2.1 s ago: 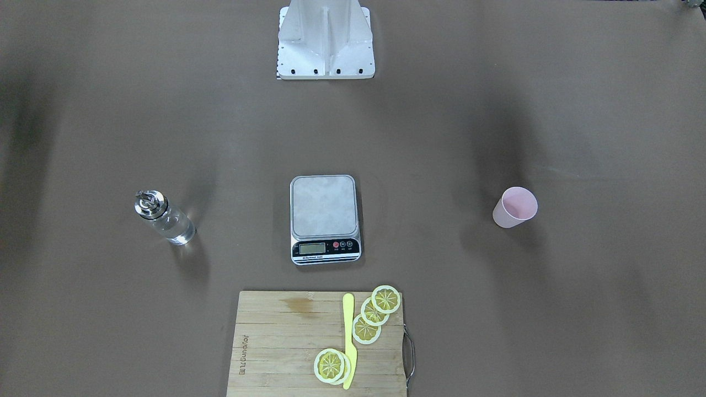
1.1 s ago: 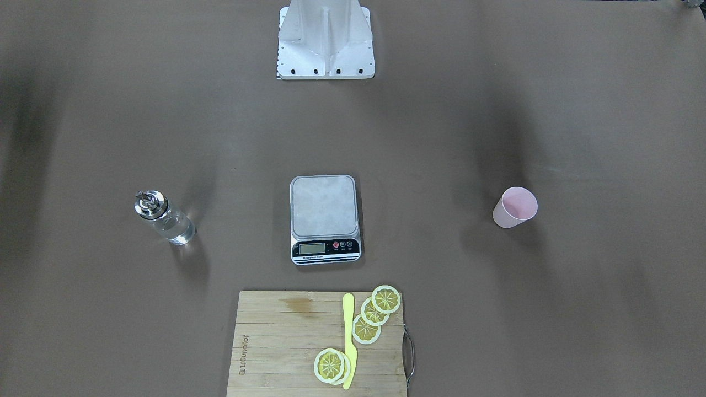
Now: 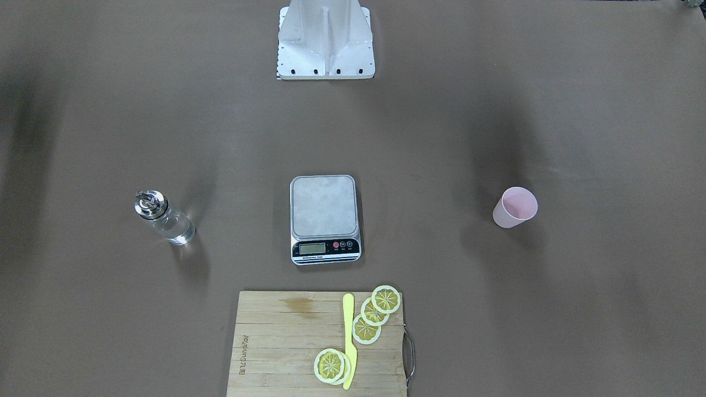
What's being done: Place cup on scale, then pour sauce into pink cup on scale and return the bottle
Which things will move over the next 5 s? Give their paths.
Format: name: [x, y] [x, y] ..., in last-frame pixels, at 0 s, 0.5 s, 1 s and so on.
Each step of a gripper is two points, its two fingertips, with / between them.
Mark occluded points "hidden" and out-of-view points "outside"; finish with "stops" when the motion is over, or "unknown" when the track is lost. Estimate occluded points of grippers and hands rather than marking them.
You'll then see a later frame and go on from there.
pink plastic cup: [514, 207] [514, 207] [514, 207] [514, 207] [514, 207] [514, 207] [514, 207] [513, 207] [502, 203] [491, 200] [471, 195]
robot's left gripper: outside outside [654, 197]/[611, 199] [579, 198]/[540, 202] [562, 197]/[526, 201] [563, 205]/[530, 210] [557, 205]/[525, 209] [548, 202]/[521, 205] [534, 202]/[527, 203] [548, 199]/[547, 199] [484, 185]/[483, 186]

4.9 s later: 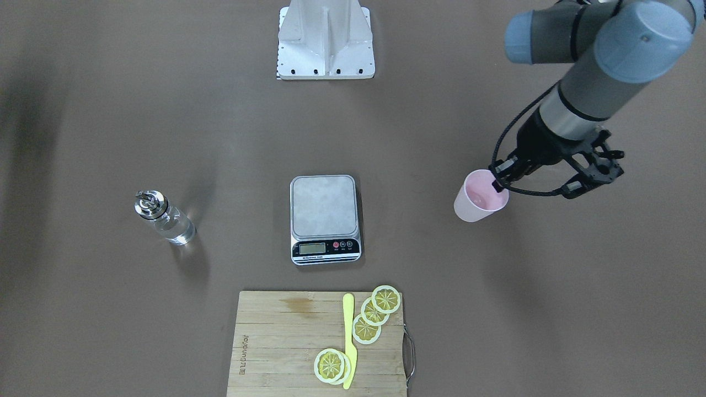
pink plastic cup: [481, 196] [385, 188] [332, 199] [321, 196] [320, 192] [319, 188] stops
robot's left gripper: [496, 187]/[495, 187] [397, 177]/[396, 177] [343, 189]/[342, 189] [337, 186]/[336, 186] [339, 180]/[338, 181] [336, 174]/[331, 176] [372, 174]/[339, 186] [435, 178]/[395, 193] [459, 182]/[419, 196] [463, 183]/[424, 197] [466, 183]/[426, 198]
robot's right gripper: outside outside outside outside outside outside outside [25, 129]/outside [98, 129]/[48, 142] [137, 120]/[90, 132] [162, 141]/[116, 151]

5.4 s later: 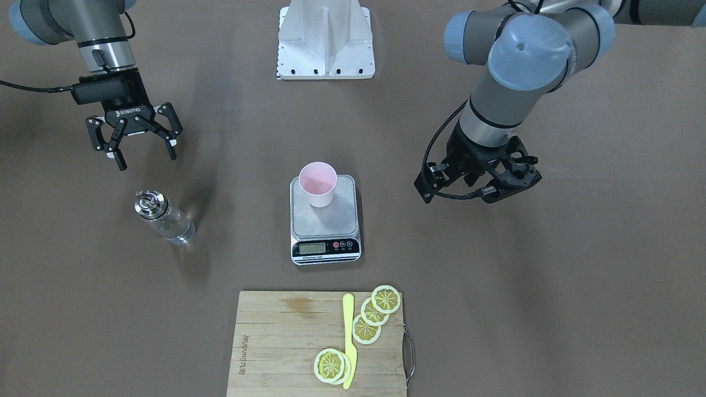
clear glass bottle with metal spout: [165, 218] [165, 218] [165, 218] [165, 218] [165, 218] [165, 218] [165, 219] [164, 220] [171, 218] [198, 206] [210, 197]
robot's left gripper: [466, 184]/[427, 199] [466, 186]/[427, 200] [468, 189]/[430, 204] [469, 191]/[431, 206] [469, 193]/[430, 207] [469, 194]/[430, 208] [469, 194]/[430, 208] [469, 194]/[430, 208] [481, 199]/[442, 212] [527, 213]/[486, 226] [540, 216]/[499, 230]
robot's right gripper: [172, 160]/[126, 169] [178, 172]/[132, 179] [188, 185]/[143, 193] [193, 197]/[149, 206] [189, 205]/[143, 213] [191, 213]/[145, 221] [188, 217]/[145, 224] [181, 222]/[148, 228] [182, 227]/[145, 232] [209, 217]/[173, 217] [222, 201]/[196, 196]

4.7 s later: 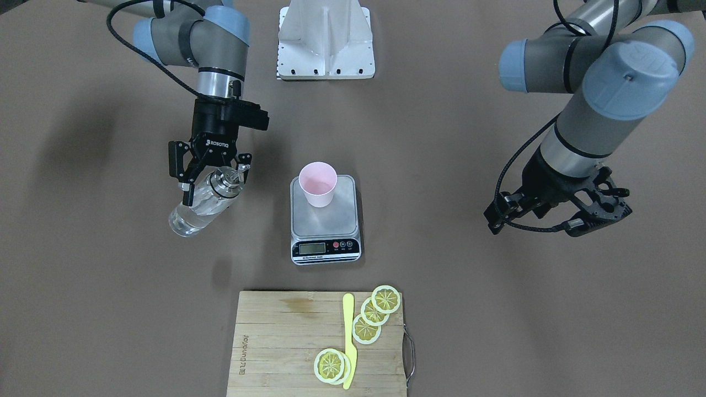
clear glass bottle with metal spout: [207, 202] [211, 194] [217, 191] [225, 192] [231, 193] [233, 194] [236, 196] [240, 198] [214, 200] [167, 201] [135, 212]
robot's left gripper: [534, 215]/[493, 229] [543, 216]/[502, 230] [552, 222]/[512, 236] [557, 224]/[517, 238] [559, 226]/[519, 241] [561, 230]/[521, 245] [561, 231]/[521, 246] [560, 232]/[521, 246] [559, 232]/[520, 246] stops
robot's right gripper: [219, 210]/[186, 209] [222, 198]/[199, 192] [217, 196]/[200, 188] [221, 195]/[208, 186] [239, 205]/[229, 196] [237, 208]/[231, 196] [237, 207]/[232, 193] [242, 207]/[231, 196] [250, 208]/[226, 203] [193, 207]/[157, 206] [133, 219]/[93, 222]

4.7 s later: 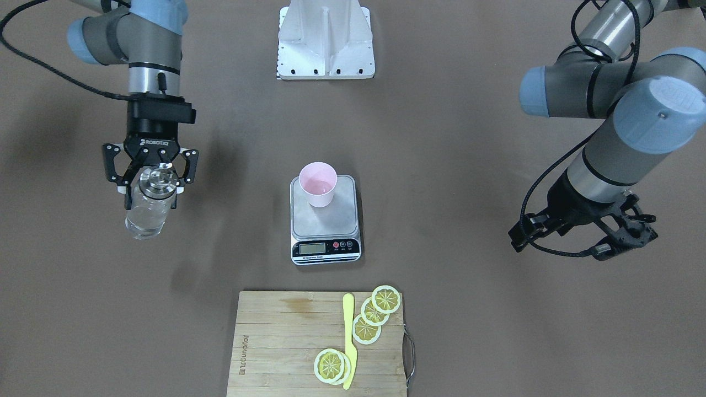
clear glass bottle with metal spout: [151, 202] [127, 218] [103, 234] [101, 239] [103, 240] [106, 242] [108, 241] stops
robot's right gripper: [168, 210]/[129, 211] [125, 224]/[86, 227] [119, 239]/[83, 243] [117, 244]/[83, 248] [122, 246]/[88, 250] [125, 245]/[92, 249] [127, 245]/[93, 249] [129, 244]/[94, 249] [134, 237]/[86, 243] [125, 210]/[78, 218] [111, 177]/[63, 187]

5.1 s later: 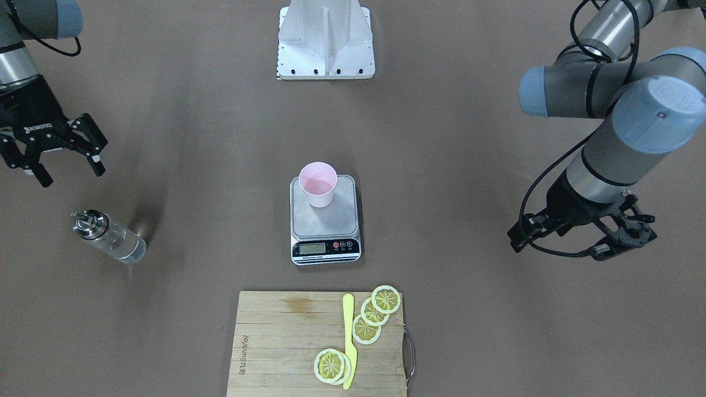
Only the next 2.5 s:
robot's left gripper: [556, 233]/[516, 247] [557, 233]/[516, 246] [643, 243]/[594, 251] outside outside outside
robot's right gripper: [101, 175]/[52, 184] [16, 184]/outside outside outside outside outside

